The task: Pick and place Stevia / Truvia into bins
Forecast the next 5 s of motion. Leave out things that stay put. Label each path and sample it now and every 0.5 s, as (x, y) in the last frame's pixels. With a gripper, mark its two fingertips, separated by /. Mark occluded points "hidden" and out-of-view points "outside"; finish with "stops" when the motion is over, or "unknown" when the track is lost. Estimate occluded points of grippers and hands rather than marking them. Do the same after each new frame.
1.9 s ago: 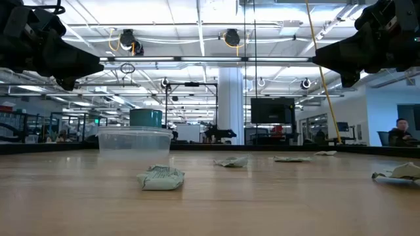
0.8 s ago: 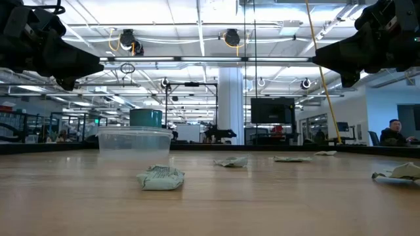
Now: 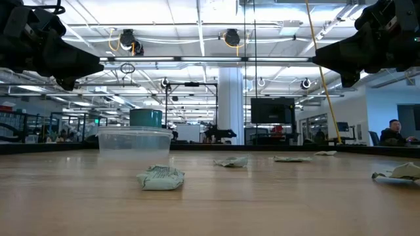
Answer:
small pale sweetener packet: (325, 153) (325, 153) (325, 153) (325, 153) (325, 153) (318, 153) (259, 114) hidden hidden hidden hidden
robot's left gripper: (103, 67)/(99, 60) (104, 67)/(100, 62) (105, 58)/(101, 54) (103, 33)/(103, 27) (104, 33)/(107, 28) (111, 53)/(114, 49) (112, 56)/(115, 51) (116, 65)/(119, 59) (120, 57)/(118, 49) (81, 42)/(73, 28) outside
robot's right gripper: (316, 68)/(313, 73) (316, 68)/(313, 73) (316, 78)/(313, 81) (304, 95)/(307, 93) (320, 140)/(327, 134) (320, 155)/(325, 153) (262, 114)/(262, 114) (174, 76)/(174, 76) (159, 120)/(161, 120) (150, 108)/(157, 105) (148, 104)/(155, 101)

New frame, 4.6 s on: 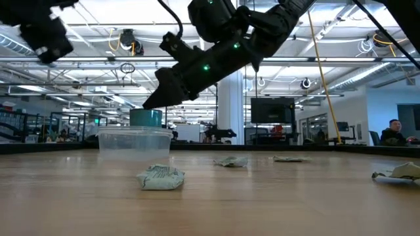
flat green sweetener packet: (291, 159) (291, 159) (291, 159) (291, 159) (291, 159) (291, 159) (291, 159) (291, 159) (291, 159) (291, 159) (246, 133)
robot's left gripper: (64, 52)/(53, 37) outside outside outside outside (60, 92)/(60, 92) (142, 99)/(142, 99) (138, 135)/(139, 136) (158, 106)/(161, 105) (170, 70)/(173, 67) (172, 70)/(174, 67)
robot's right gripper: (149, 104)/(155, 102) (148, 103)/(155, 101) (146, 98)/(153, 96) (146, 98)/(153, 96) (143, 98)/(149, 95) (180, 91)/(185, 84) (226, 93)/(229, 88) (248, 113)/(250, 107) (281, 152)/(280, 143) (286, 168)/(285, 163) (254, 151)/(254, 151)

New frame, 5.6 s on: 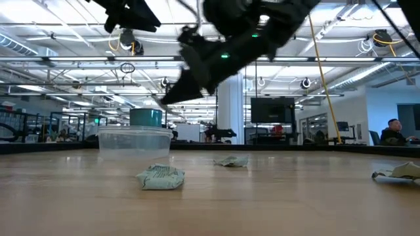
flat green sweetener packet: (161, 105) (136, 134) (138, 153) stops
crumpled green sweetener packet: (232, 162) (232, 162) (232, 162) (232, 162) (231, 162) (221, 161) (215, 157) (176, 121) (134, 118) (127, 146) (125, 149)
robot's left gripper: (155, 29)/(159, 25) (150, 37)/(154, 33) (151, 38)/(155, 34) (148, 43)/(151, 38) (149, 40)/(153, 36) (149, 40)/(153, 36) (149, 41)/(152, 37) (148, 41)/(152, 37) (148, 40)/(152, 37) (148, 42)/(151, 38) (149, 36)/(150, 30)
robot's right gripper: (164, 100)/(164, 100) (147, 126)/(148, 126) (165, 99)/(168, 100) (227, 125)/(225, 126) (232, 159)/(232, 158) (214, 142)/(215, 143) (214, 164)/(214, 163) (169, 97)/(169, 98) (130, 116)/(131, 116) (134, 112)/(138, 114) (261, 85)/(255, 92)

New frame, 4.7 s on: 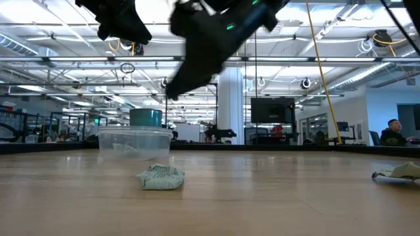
crumpled green sweetener packet: hidden hidden hidden hidden hidden hidden (163, 95) (145, 114) (126, 133) (115, 144) (115, 144)
robot's left gripper: (148, 42)/(151, 38) (152, 37)/(149, 31) (187, 39)/(188, 36) (188, 44)/(189, 42) (187, 47)/(189, 45) (170, 31)/(175, 31) (150, 36)/(155, 35) (146, 43)/(150, 43) (151, 44)/(154, 42) (151, 55)/(144, 47) (163, 75)/(146, 67)
robot's right gripper: (170, 94)/(171, 98) (334, 103)/(322, 111) outside outside outside (240, 77)/(240, 77) (147, 96)/(148, 96) (141, 121)/(143, 121) (167, 95)/(167, 99) (271, 79)/(269, 82) (290, 67)/(287, 74)

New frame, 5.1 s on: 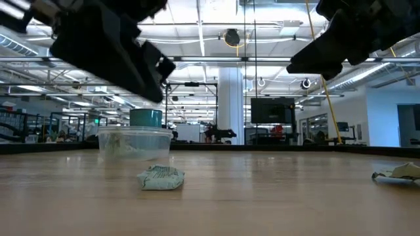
printed green sweetener packet: (161, 178) (164, 179) (168, 179) (168, 165) (161, 130) (155, 95) (148, 110) (139, 137) (136, 148) stops
robot's left gripper: (161, 95)/(144, 88) (159, 157)/(143, 155) (178, 159)/(166, 158) (178, 160)/(168, 155) (176, 166)/(169, 165) (169, 90)/(169, 90) (146, 112)/(146, 112) (146, 120)/(146, 120) (201, 60)/(202, 57) (205, 58)/(206, 56) (204, 62)/(205, 60)
robot's right gripper: (288, 65)/(285, 71) (272, 54)/(271, 59) (266, 55)/(264, 60) (266, 55)/(264, 61) (266, 56)/(264, 61) (266, 57)/(264, 62) (268, 61)/(266, 67) (278, 67)/(275, 73) (327, 98)/(317, 106) (388, 171)/(373, 173) (391, 178)/(371, 182)

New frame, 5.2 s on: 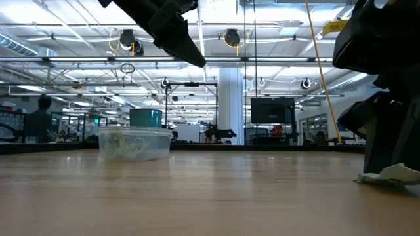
creased pale sweetener packet: (392, 176) (311, 163) (230, 149) (150, 136) (150, 141) (150, 146) (150, 150) stops
robot's left gripper: (203, 63)/(204, 62) (184, 42)/(187, 43) (150, 9)/(155, 7) (138, 25)/(143, 24) (137, 27)/(142, 25) (141, 26)/(145, 22) (142, 25)/(147, 22) (142, 24)/(147, 22) (143, 24)/(147, 22) (142, 30)/(146, 27) (145, 32)/(149, 29)
robot's right gripper: (387, 190)/(367, 190) (292, 148)/(291, 148) (167, 77)/(167, 77) (155, 123)/(157, 122) (179, 94)/(181, 94) (384, 103)/(357, 109) outside outside (331, 110)/(331, 110) outside outside

